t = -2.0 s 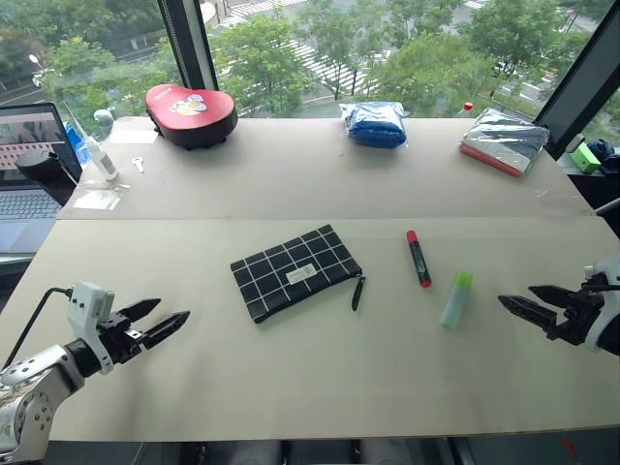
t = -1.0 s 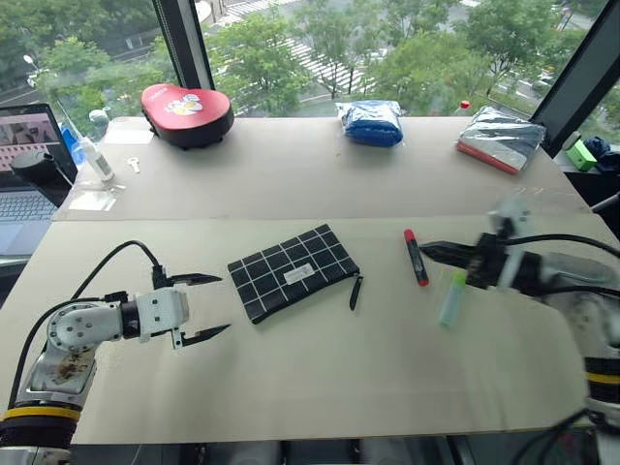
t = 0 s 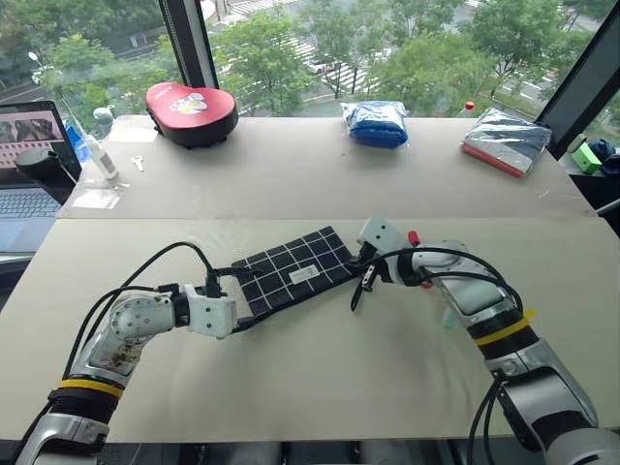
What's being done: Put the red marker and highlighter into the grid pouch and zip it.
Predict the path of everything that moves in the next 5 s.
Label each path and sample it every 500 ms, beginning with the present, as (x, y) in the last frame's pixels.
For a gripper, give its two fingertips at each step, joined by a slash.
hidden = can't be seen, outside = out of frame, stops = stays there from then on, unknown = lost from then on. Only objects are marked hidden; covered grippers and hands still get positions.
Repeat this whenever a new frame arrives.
black grid pouch: (295, 273) (296, 271) (298, 268) (304, 259) (310, 249) (314, 243) (317, 245) (323, 248) (321, 240) (329, 241) (338, 243)
left gripper: (263, 270)/(266, 316) (272, 265)/(277, 307) (290, 294)/(290, 297) (298, 279)/(297, 283) (307, 264)/(305, 269) (313, 256)/(310, 261) (314, 258)/(311, 263) (315, 254)/(313, 259) (317, 250)/(314, 256) (324, 254)/(322, 259) (332, 257)/(329, 262)
right gripper: (344, 265)/(351, 262) (344, 265)/(351, 262) (346, 266)/(353, 263) (350, 261)/(363, 255) (354, 256)/(373, 247) (356, 253)/(375, 243) (352, 256)/(359, 252) (302, 280)/(307, 277) (322, 257)/(329, 247) (379, 275)/(385, 269) (435, 294)/(442, 291)

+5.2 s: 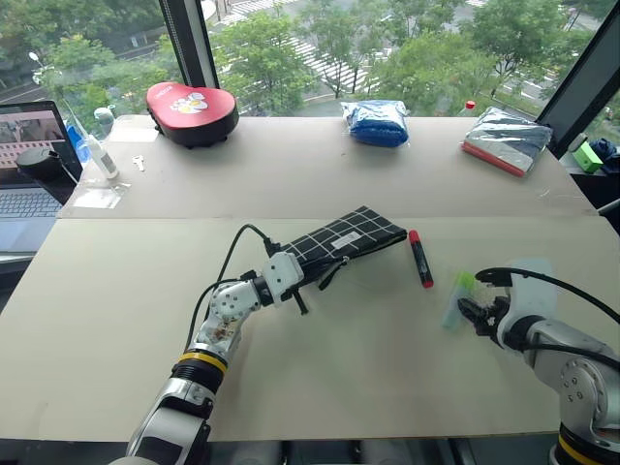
black grid pouch: (341, 243) (339, 243) (337, 244) (330, 244) (324, 245) stops
green highlighter: (456, 299) (456, 299) (456, 299) (451, 284) (405, 253) (400, 254) (395, 256) (401, 255) (392, 258) (373, 263) (356, 259)
left gripper: (335, 259)/(332, 264) (334, 259)/(331, 264) (330, 258)/(328, 262) (320, 253)/(318, 258) (312, 256)/(310, 261) (314, 258)/(312, 263) (317, 260)/(314, 264) (320, 272)/(317, 277) stops
right gripper: (458, 301)/(464, 300) (445, 302)/(481, 310) (440, 308)/(470, 314) (446, 295)/(460, 293) (411, 267)/(420, 249) (406, 267)/(415, 249) (401, 266)/(409, 249) (405, 267)/(414, 250) (396, 271)/(406, 255) (377, 275)/(385, 260) (355, 268)/(360, 253)

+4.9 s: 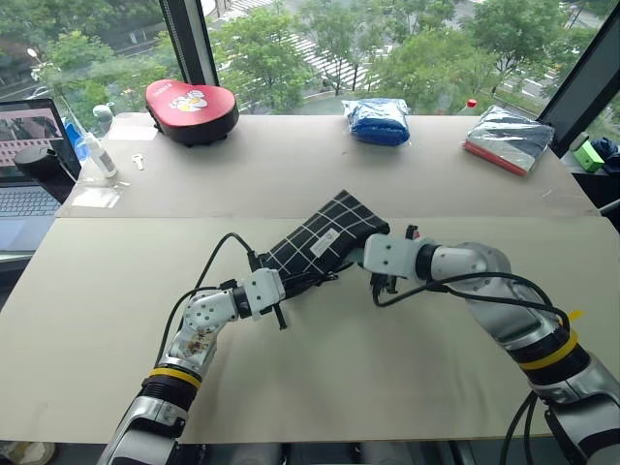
black grid pouch: (322, 240) (325, 254) (329, 258) (333, 250) (335, 250) stops
red marker: (418, 259) (418, 259) (418, 259) (418, 259) (418, 259) (420, 258) (421, 258) (418, 244) (399, 250) (376, 250) hidden
left gripper: (323, 274)/(320, 279) (322, 276)/(319, 281) (323, 270)/(320, 276) (320, 263)/(318, 269) (323, 263)/(320, 268) (323, 262)/(320, 268) stops
right gripper: (356, 265)/(361, 251) (346, 274)/(352, 256) (343, 268)/(350, 244) (400, 244)/(412, 220) (410, 240)/(435, 232) (412, 249)/(431, 242) (415, 257)/(428, 253) (418, 251)/(426, 242) (403, 257)/(408, 245) (376, 255)/(379, 243) (348, 257)/(354, 239)

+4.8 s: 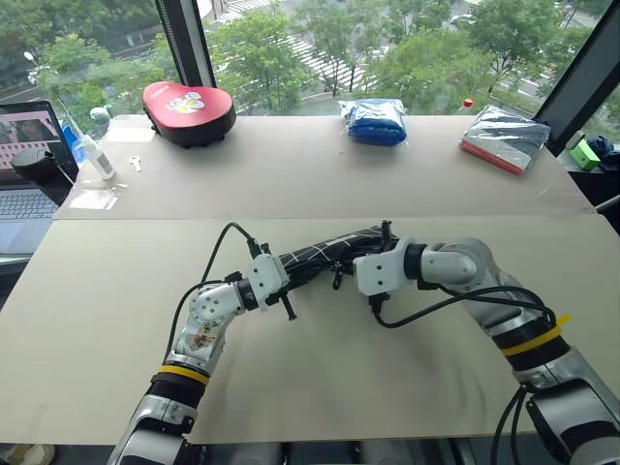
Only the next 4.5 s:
black grid pouch: (339, 255) (339, 245) (343, 248) (342, 246) (342, 248) (346, 252) (349, 252) (353, 253) (359, 270) (355, 278)
left gripper: (327, 261)/(325, 266) (327, 259)/(325, 264) (329, 258)/(326, 264) (329, 257)/(326, 263) (329, 257)/(326, 263) (330, 260)/(327, 265) (333, 261)/(330, 267) (336, 264)/(333, 270) (341, 271)/(341, 283) (337, 255)/(347, 294)
right gripper: (334, 264)/(337, 253) (370, 246)/(379, 219) (371, 297)/(382, 270) (331, 280)/(347, 258) (329, 267)/(337, 258) (377, 268)/(382, 264) (409, 262)/(413, 258) (432, 284)/(443, 271) (465, 295)/(477, 281) (462, 295)/(476, 282)

